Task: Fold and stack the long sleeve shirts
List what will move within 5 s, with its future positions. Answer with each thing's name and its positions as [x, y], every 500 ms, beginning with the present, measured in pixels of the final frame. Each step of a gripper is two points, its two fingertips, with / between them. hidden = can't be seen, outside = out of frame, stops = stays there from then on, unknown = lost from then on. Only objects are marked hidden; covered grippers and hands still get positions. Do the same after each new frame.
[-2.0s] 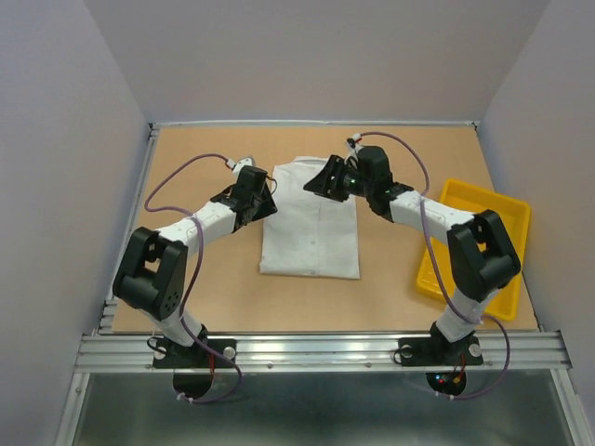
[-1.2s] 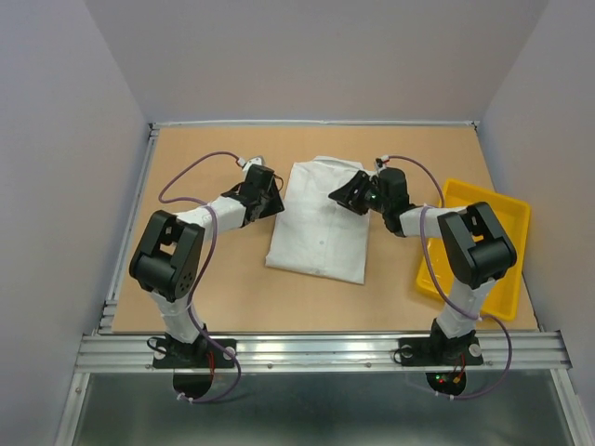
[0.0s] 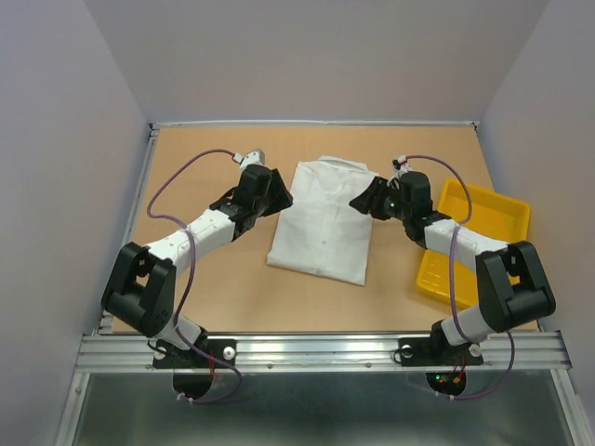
white long sleeve shirt: [324, 220] [323, 220] [317, 215] stops
robot's left gripper: [275, 203]/[291, 198] [280, 251]/[289, 246] [276, 243]/[289, 234] [293, 241]/[298, 238] [289, 256]/[291, 253] [284, 256]/[287, 253] [283, 209]/[293, 201] [280, 215]/[287, 210] [269, 215]/[279, 207] [273, 246]/[280, 240] [262, 258]/[269, 251]
robot's right gripper: [349, 203]/[357, 206] [336, 250]/[343, 254] [332, 218]/[340, 221] [298, 231]/[308, 236] [314, 240]/[321, 246] [340, 238]/[347, 244] [329, 201]/[337, 207] [323, 205]/[331, 213] [341, 200]/[349, 208] [332, 225]/[340, 231] [336, 235]/[344, 241]

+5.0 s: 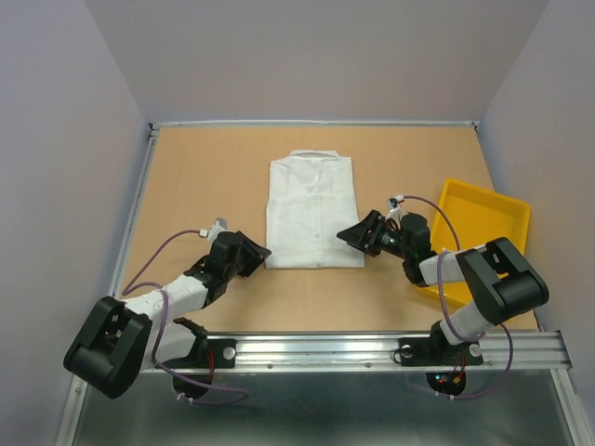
white long sleeve shirt: [313, 212] [313, 212] [314, 212] [315, 213] [314, 212] [310, 207] [302, 220] [300, 227] [301, 228] [310, 232] [312, 233]
robot's left gripper: [262, 258]/[269, 251] [277, 256]/[285, 250] [265, 262]/[271, 255] [253, 233]/[271, 224] [270, 190]/[288, 188] [258, 202]/[273, 196] [276, 254]/[290, 247] [243, 224]/[258, 214] [240, 235]/[251, 229] [260, 262]/[271, 257] [254, 256]/[273, 247]
robot's right gripper: [336, 235]/[344, 241] [326, 250]/[336, 256] [334, 253]/[346, 259] [351, 248]/[365, 252] [349, 251]/[356, 253] [345, 252]/[351, 254] [365, 212]/[372, 213] [342, 204]/[353, 205] [291, 258]/[302, 255] [283, 277]/[296, 268] [303, 251]/[321, 241]

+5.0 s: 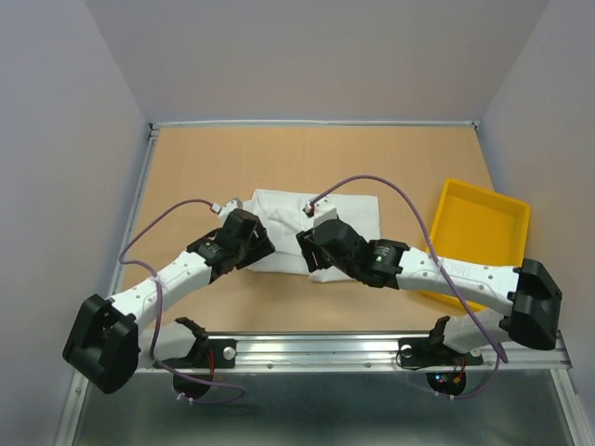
white long sleeve shirt: [312, 233] [312, 233] [312, 233] [312, 233] [312, 233] [312, 233] [311, 234] [310, 233] [301, 229] [290, 229] [288, 230]
robot's left gripper: [254, 256]/[273, 247] [261, 253]/[281, 245] [259, 263]/[279, 255] [259, 266]/[278, 257] [259, 267]/[278, 259] [262, 258]/[281, 249] [321, 252]/[327, 250] [309, 265]/[315, 263] [289, 254]/[295, 251] [278, 243]/[305, 242] [309, 277]/[329, 296]
robot's right gripper: [303, 251]/[321, 241] [310, 275]/[323, 262] [311, 279]/[320, 267] [311, 268]/[311, 268] [308, 264]/[308, 264] [296, 260]/[309, 249] [351, 229]/[367, 229] [354, 235]/[369, 235] [348, 242]/[363, 243] [346, 227]/[371, 231] [366, 213]/[392, 222]

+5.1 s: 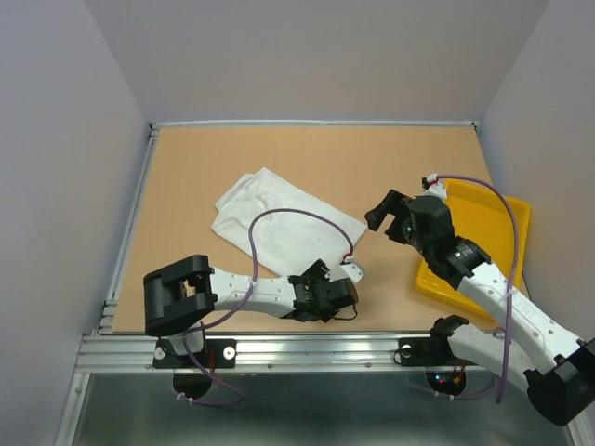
white long sleeve shirt: [288, 230] [288, 230] [289, 229] [290, 229] [292, 229] [299, 230] [314, 231] [322, 227] [328, 225] [333, 218] [331, 221]
robot's left gripper: [308, 282]/[326, 301] [315, 289]/[318, 292] [321, 277]/[321, 277] [334, 269]/[334, 269] [339, 272]/[340, 273] [327, 259]/[347, 268] [267, 212]/[284, 212] [270, 243]/[279, 242] [276, 265]/[290, 262] [262, 239]/[273, 235] [271, 244]/[278, 242]
robot's right gripper: [368, 213]/[394, 223] [373, 215]/[398, 227] [364, 234]/[386, 250] [341, 239]/[356, 258] [334, 241]/[343, 254] [338, 248]/[338, 248] [352, 235]/[352, 235] [362, 229]/[362, 229] [367, 215]/[367, 215] [371, 212]/[371, 212] [371, 200]/[371, 200]

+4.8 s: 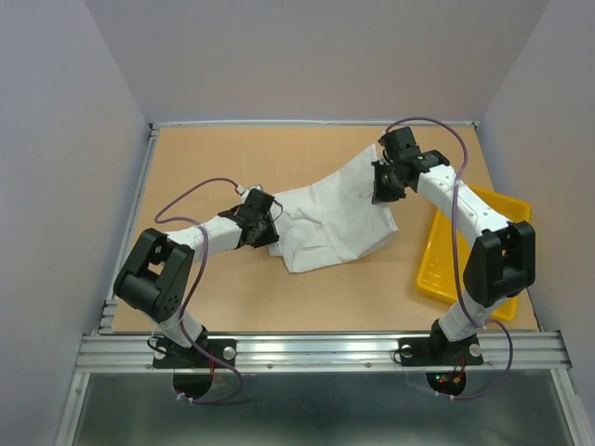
white long sleeve shirt: [335, 216] [327, 225] [318, 232] [312, 235] [308, 237] [308, 236] [308, 236] [307, 236] [306, 236] stops
robot's left gripper: [269, 241]/[276, 239] [278, 250]/[284, 248] [277, 254]/[283, 252] [282, 254]/[288, 252] [282, 258]/[288, 255] [280, 258]/[287, 255] [268, 258]/[281, 251] [265, 222]/[275, 216] [279, 185]/[288, 181] [268, 225]/[274, 221] [257, 214]/[272, 203]
robot's right gripper: [375, 201]/[375, 201] [359, 202]/[359, 202] [338, 210]/[338, 210] [320, 226]/[320, 226] [306, 231]/[311, 228] [285, 237]/[305, 228] [301, 228]/[321, 223] [319, 234]/[324, 234] [302, 250]/[305, 250] [308, 275]/[310, 275] [304, 259]/[310, 259]

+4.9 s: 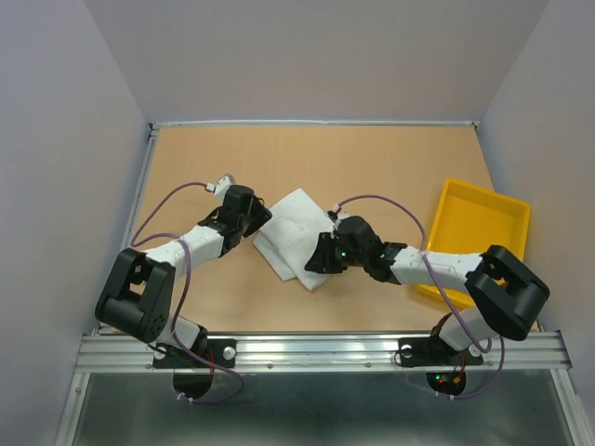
robot's left gripper: [258, 222]/[270, 213] [279, 220]/[292, 213] [275, 235]/[284, 227] [286, 184]/[301, 176] [290, 193]/[301, 187] [274, 187]/[287, 180] [273, 217]/[282, 211] [262, 207]/[270, 201] [269, 203]/[285, 192] [284, 241]/[293, 237] [271, 200]/[284, 196]
robot's right gripper: [304, 268]/[309, 267] [316, 234]/[320, 235] [336, 255]/[339, 257] [324, 213]/[328, 215] [329, 228]/[333, 230] [327, 223]/[330, 225] [304, 265]/[309, 266] [309, 270]/[314, 270] [328, 225]/[336, 225] [346, 248]/[353, 248] [289, 283]/[295, 282]

